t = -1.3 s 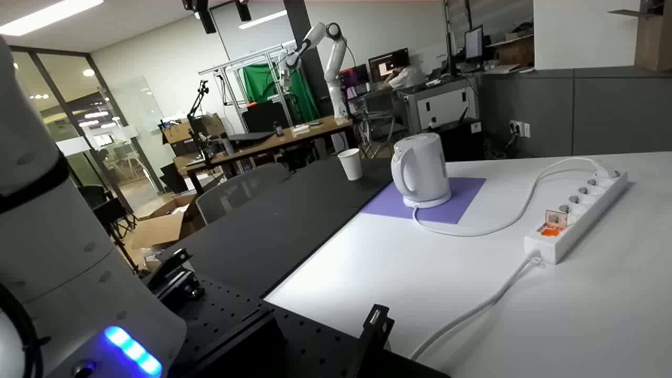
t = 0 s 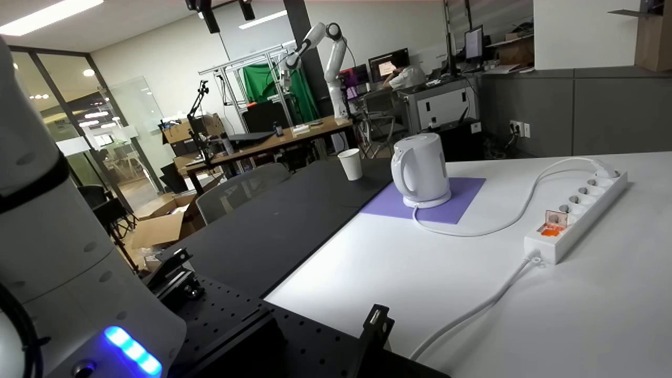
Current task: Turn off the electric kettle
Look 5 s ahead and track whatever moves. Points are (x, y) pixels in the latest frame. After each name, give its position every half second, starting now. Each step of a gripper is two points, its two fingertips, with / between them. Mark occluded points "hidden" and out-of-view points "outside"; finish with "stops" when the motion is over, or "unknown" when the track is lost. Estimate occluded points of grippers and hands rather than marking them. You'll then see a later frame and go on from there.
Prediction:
gripper: (250, 19)/(217, 31) (304, 28)/(275, 43) (349, 57)/(335, 63) (366, 93)/(366, 93) (378, 122)/(378, 122) (379, 120)/(379, 120) (387, 128)/(386, 128) (393, 152)/(393, 152) (395, 157)/(395, 157) (396, 158)/(396, 158) (396, 167)/(396, 167)

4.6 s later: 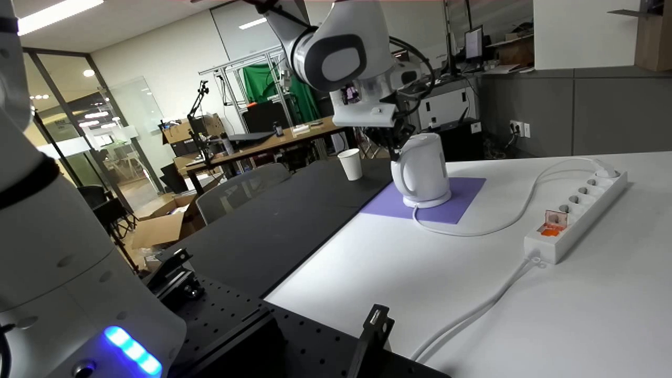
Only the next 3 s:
gripper: (396, 158)/(396, 158) (396, 170)/(396, 170) (389, 178)/(388, 178) (380, 158)/(380, 158) (385, 145)/(385, 145) (395, 137)/(395, 137) (402, 136)/(393, 136)

